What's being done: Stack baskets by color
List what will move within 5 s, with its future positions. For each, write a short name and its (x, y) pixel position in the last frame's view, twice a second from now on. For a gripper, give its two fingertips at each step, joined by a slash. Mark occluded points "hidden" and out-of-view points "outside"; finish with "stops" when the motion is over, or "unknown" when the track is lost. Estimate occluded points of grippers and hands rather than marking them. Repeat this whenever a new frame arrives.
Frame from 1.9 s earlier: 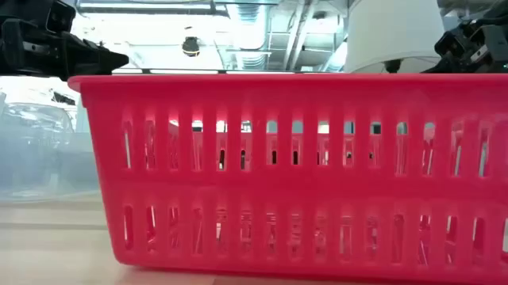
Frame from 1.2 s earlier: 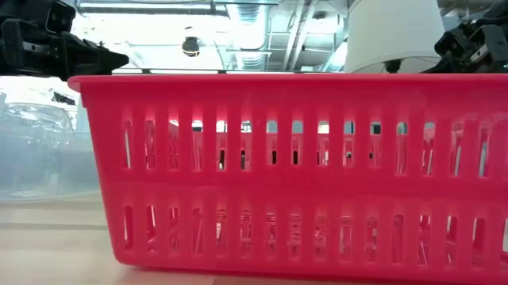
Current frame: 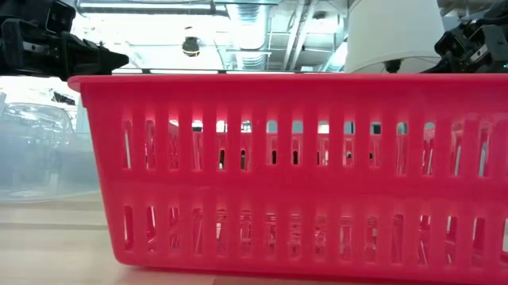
robot's left gripper: (127, 62)/(127, 62) (127, 62)/(127, 62) (128, 62)/(128, 62) (130, 63)/(130, 63) (130, 60)/(130, 60) (133, 63)/(131, 61) (136, 67)/(129, 58) stops
robot's right gripper: (395, 88)/(392, 92) (395, 88)/(392, 92) (393, 83)/(391, 86) (392, 77)/(390, 81) (375, 60)/(373, 68) (380, 79)/(391, 91) (416, 94)/(431, 99) (437, 103)/(467, 106) (423, 129)/(453, 128) (409, 166)/(435, 163) (422, 162)/(423, 162)

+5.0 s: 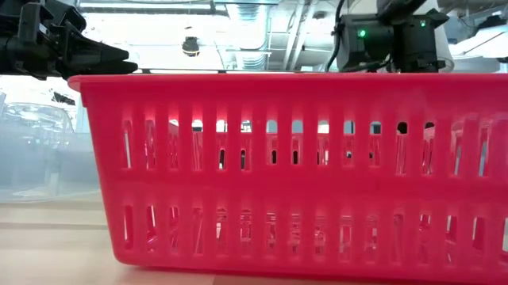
clear plastic bin: hidden (341, 51) (239, 52) (137, 53) (58, 57) (64, 75) (52, 102) (44, 119) stops
robot's left gripper: (136, 69)/(128, 59) (134, 47)/(127, 36) (122, 12)/(120, 1) outside (115, 0)/outside (115, 1)/outside (115, 1)/outside (115, 7)/outside (127, 49)/(128, 39) (72, 62)/(82, 55) (54, 77)/(67, 76)
robot's right gripper: (422, 162)/(423, 162) (308, 37)/(308, 37) outside outside (92, 11)/(92, 12) (92, 14)/(95, 19) (86, 6)/(99, 28) outside/(111, 27) outside/(281, 5) outside/(305, 17) (363, 14)/(366, 26)

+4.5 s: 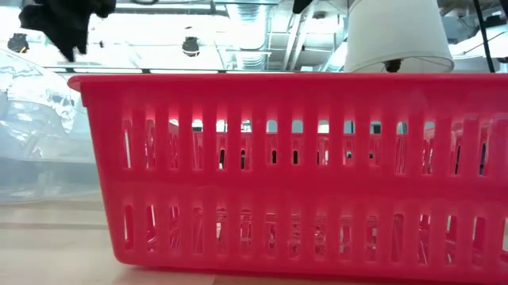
clear plastic bin: (44, 119) (45, 123) (46, 127) (46, 131) (46, 134) (46, 136) stops
robot's left gripper: (72, 62)/(82, 55) (54, 77)/(67, 76) (45, 94)/(52, 96) (54, 88)/(54, 88) (58, 120)/(58, 120) (30, 126)/(30, 126) (30, 117)/(46, 117) (113, 55)/(128, 41) outside outside outside
robot's right gripper: outside/(305, 17) (363, 14)/(366, 26) (404, 43)/(404, 59) (417, 45)/(416, 61) (420, 45)/(418, 61) (421, 42)/(418, 58) (422, 42)/(418, 58) (420, 42)/(417, 58) (409, 50)/(407, 66) (397, 68)/(395, 79) (395, 66)/(393, 79)

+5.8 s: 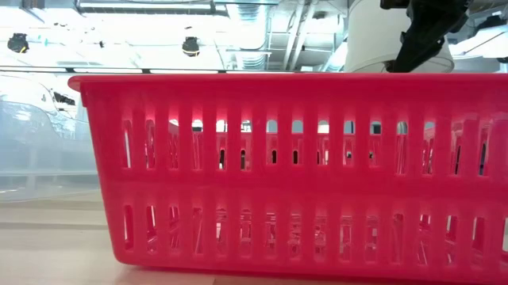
clear plastic bin: hidden hidden hidden hidden hidden (6, 89) (38, 3) (75, 3) (58, 23) (52, 49) (45, 75)
robot's left gripper: outside outside outside outside outside outside outside outside (69, 40)/(69, 40) (30, 71)/(30, 71) (45, 84)/(45, 84)
robot's right gripper: (396, 67)/(393, 79) (400, 66)/(395, 79) (400, 66)/(395, 79) (401, 67)/(395, 79) (402, 66)/(395, 79) (402, 66)/(395, 79) (402, 66)/(395, 79) (415, 61)/(402, 74) (421, 58)/(403, 71) (418, 55)/(400, 68) (411, 54)/(394, 68)

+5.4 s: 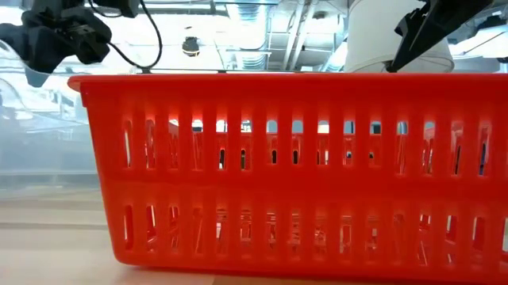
clear plastic bin: (40, 97) (46, 120) (48, 128) (48, 128) (48, 128) (48, 128) (48, 128) (48, 128) (49, 128) (50, 128) (54, 129)
robot's left gripper: (34, 85)/(34, 85) (30, 99)/(31, 99) (29, 97)/(45, 96) (72, 89)/(85, 83) (70, 106)/(74, 106) (51, 114)/(55, 120) (60, 116)/(64, 122) (37, 105)/(41, 106) (130, 70)/(135, 64) (151, 104)/(150, 103) (140, 133)/(140, 133)
robot's right gripper: (410, 55)/(394, 68) (409, 56)/(393, 69) (425, 57)/(402, 70) (413, 39)/(395, 56) (419, 64)/(401, 81) (416, 60)/(398, 79) (415, 59)/(398, 78) (391, 59)/(378, 75) (392, 59)/(378, 75) (391, 61)/(376, 75) (376, 72)/(365, 79)

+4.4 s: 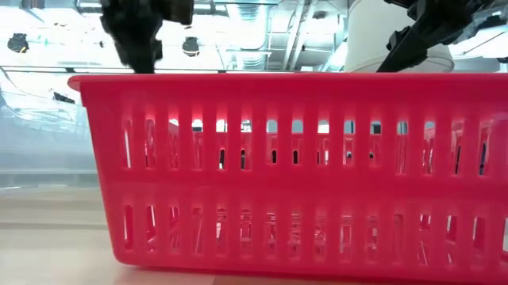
red slotted basket: (317, 176) (317, 176) (317, 176) (317, 176) (317, 176) (317, 176) (317, 174) (316, 171) (328, 127) (351, 105) (358, 135)
clear plastic bin: (49, 128) (53, 129) (58, 130) stops
robot's left gripper: (154, 88)/(154, 86) (137, 136)/(137, 136) (179, 110)/(179, 110) (218, 55)/(218, 55) (199, 66)/(199, 66) (195, 43)/(195, 43) (189, 35)/(189, 35) (184, 27)/(184, 27) (169, 22)/(169, 22) (170, 23)/(170, 22) (173, 26)/(173, 26)
robot's right gripper: (392, 59)/(378, 75) (380, 69)/(368, 79) (350, 77)/(342, 86) (341, 84)/(351, 101) (403, 47)/(410, 78) (330, 34)/(329, 74) (319, 118)/(315, 141) (381, 179)/(378, 181) (340, 31)/(340, 32) (377, 109)/(378, 110) (380, 131)/(380, 131)

